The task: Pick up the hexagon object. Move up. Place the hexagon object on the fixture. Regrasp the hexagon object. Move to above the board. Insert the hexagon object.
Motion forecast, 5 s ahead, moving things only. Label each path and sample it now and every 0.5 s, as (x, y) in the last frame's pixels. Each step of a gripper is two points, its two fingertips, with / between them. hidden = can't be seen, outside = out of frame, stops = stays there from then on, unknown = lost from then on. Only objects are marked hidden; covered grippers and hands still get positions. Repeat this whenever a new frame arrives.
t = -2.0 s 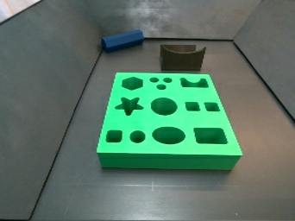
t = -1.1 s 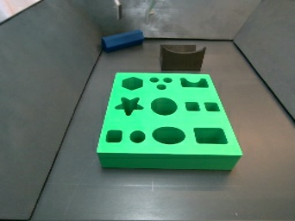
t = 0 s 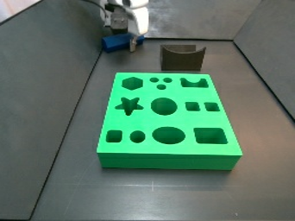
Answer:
blue hexagonal peg: (123, 41) (124, 42) (123, 42) (122, 42) (121, 31) (121, 18) (118, 2) (109, 0) (126, 1) (143, 1) (160, 1)
gripper: (132, 50)/(117, 43) (129, 49)/(122, 46) (127, 49)/(121, 46) (126, 49)/(120, 46) (126, 38)/(119, 35) (126, 25)/(119, 23) (125, 7)/(117, 5) outside (142, 0)/outside (155, 3)/(140, 3) (169, 5)/(154, 6)

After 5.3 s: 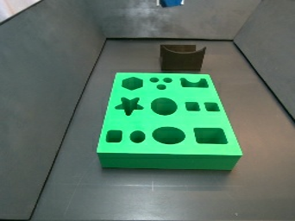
blue hexagonal peg: (171, 0) (183, 1) (185, 4) (185, 28) (187, 41) (185, 43) stops
gripper: (178, 6)/(164, 7) (193, 6)/(179, 7) (195, 11)/(180, 11) (191, 37)/(178, 36) (191, 51)/(178, 50) (196, 52)/(172, 51) (202, 37)/(173, 36) (207, 14)/(176, 13) outside stops

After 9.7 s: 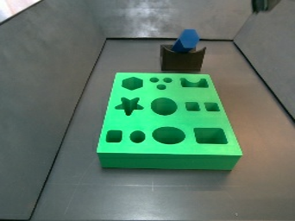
blue hexagonal peg: (185, 43) (185, 43) (185, 43) (184, 33) (183, 22) (183, 7) hidden hidden (151, 2) (146, 6) (145, 8)
gripper: outside (203, 19)/(172, 18) (201, 38)/(172, 39) (192, 44)/(179, 44) (192, 25)/(178, 25) (193, 2)/(178, 2) outside outside outside outside outside

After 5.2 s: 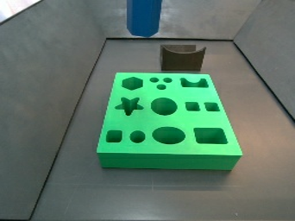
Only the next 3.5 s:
blue hexagonal peg: (144, 8) (137, 14) (132, 23) (130, 33) (129, 43) (124, 50) (127, 50) (132, 52)
gripper: outside outside outside (143, 17)/(122, 14) (138, 31)/(120, 28) (131, 40)/(115, 36) (135, 39)/(120, 34) (140, 41)/(126, 37)

